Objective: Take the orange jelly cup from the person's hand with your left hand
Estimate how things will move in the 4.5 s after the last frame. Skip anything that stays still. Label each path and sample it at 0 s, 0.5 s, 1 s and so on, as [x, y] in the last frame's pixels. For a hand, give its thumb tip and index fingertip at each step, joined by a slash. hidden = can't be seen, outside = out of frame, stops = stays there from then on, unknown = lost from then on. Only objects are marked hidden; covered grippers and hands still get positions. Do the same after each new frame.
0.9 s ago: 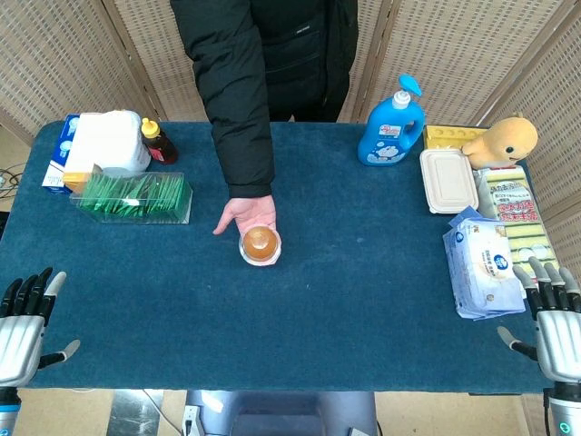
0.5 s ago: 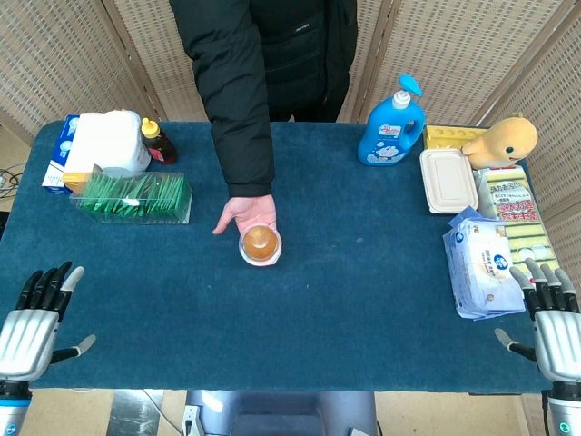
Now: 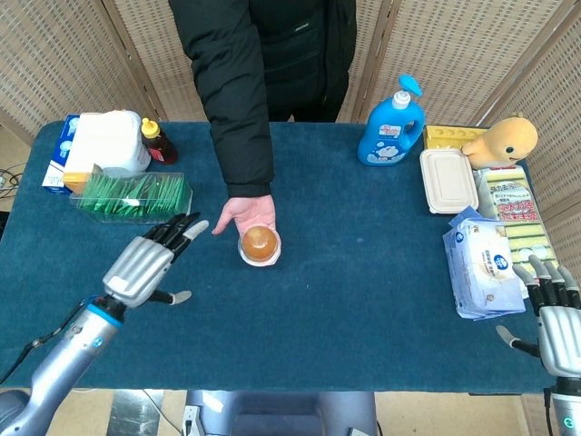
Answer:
orange jelly cup: [260, 245] [258, 246] [259, 245] [259, 243] [264, 245] [262, 257] [224, 278] [209, 285] [221, 284] [221, 284]
left robot hand: [190, 293]/[207, 223] [238, 279]/[259, 212] [266, 267]/[285, 211] [266, 260]/[271, 217] [273, 261]/[275, 219] [267, 277]/[274, 229] [229, 297]/[235, 249] [215, 302]/[218, 258] [187, 303]/[200, 239] [127, 310]/[123, 239]
person's hand: [213, 233]/[254, 263] [210, 231]/[252, 263] [208, 230]/[252, 262] [206, 232]/[252, 262] [214, 233]/[259, 263] [223, 234]/[266, 261] [220, 231]/[267, 258] [217, 227]/[265, 253] [215, 221]/[262, 247] [212, 215]/[257, 242]

